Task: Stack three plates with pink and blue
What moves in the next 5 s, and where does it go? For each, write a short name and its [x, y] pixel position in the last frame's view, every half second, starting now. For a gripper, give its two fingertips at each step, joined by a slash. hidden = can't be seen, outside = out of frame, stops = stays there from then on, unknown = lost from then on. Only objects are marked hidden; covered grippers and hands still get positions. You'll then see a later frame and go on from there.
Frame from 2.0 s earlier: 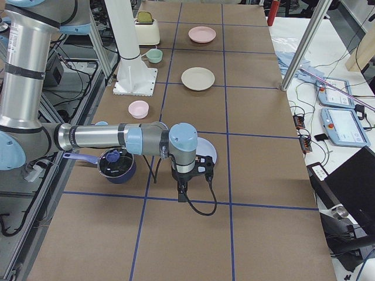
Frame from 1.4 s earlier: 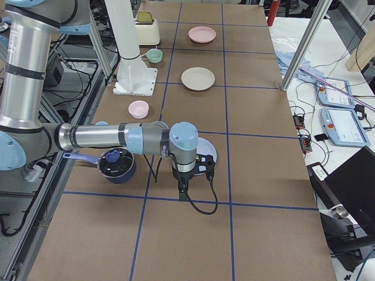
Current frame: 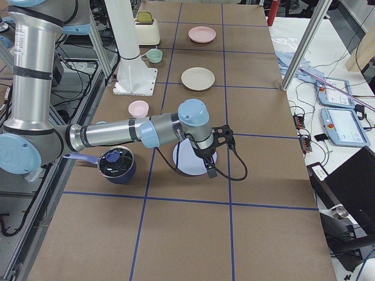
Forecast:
pink plate: [202, 35] [202, 35] [202, 35] [202, 35] [202, 35] [202, 35] [200, 36] [200, 35] [199, 50] [198, 64] [197, 74]
robot's left gripper: outside outside/[206, 3] [208, 15]/[204, 19] [205, 26]/[203, 30] [205, 29]/[203, 32] [204, 31]/[204, 32] [203, 32]/[203, 32] [205, 28]/[205, 29] [206, 37]/[206, 38] [199, 59]/[199, 59] [197, 66]/[197, 66]
robot's right gripper: [208, 156]/[213, 175] [211, 145]/[217, 163] [209, 146]/[214, 164] [208, 147]/[213, 165] [208, 147]/[213, 165] [208, 147]/[213, 165] [208, 148]/[213, 166] [207, 148]/[212, 166] [206, 144]/[211, 162] stops

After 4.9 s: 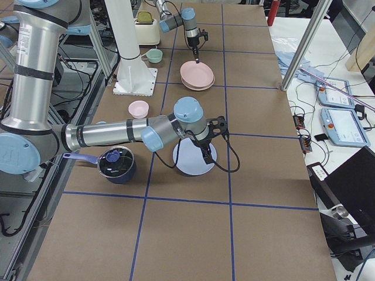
blue plate: [195, 156] [195, 156] [195, 156] [195, 156] [198, 148] [202, 136] [207, 125] [211, 107] [213, 85] [210, 77] [204, 77]
robot's left gripper: [198, 65]/[198, 66] [199, 60]/[198, 63] [208, 29]/[204, 35] [213, 9]/[207, 16] [212, 9]/[206, 15] [212, 9]/[206, 15] [212, 9]/[206, 16] [213, 7]/[208, 13] outside/[209, 4] stops
robot's right gripper: [206, 142]/[210, 160] [204, 145]/[208, 164] [198, 154]/[200, 171] [192, 167]/[192, 183] [192, 169]/[192, 182] [192, 172]/[192, 176] [200, 155]/[200, 156] [218, 111]/[218, 112] [210, 88]/[210, 89] [198, 84]/[198, 85] [199, 85]/[199, 86]

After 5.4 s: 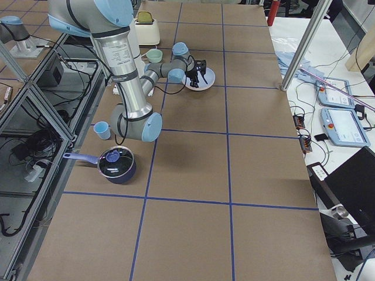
robot's left gripper: outside/[209, 2] outside/[208, 3] outside/[206, 1] outside outside stops
robot's right gripper: [198, 83]/[197, 88] [208, 77]/[207, 88] [227, 96]/[232, 108] [229, 135]/[238, 150] [203, 170]/[207, 189] [194, 179]/[197, 199] stops

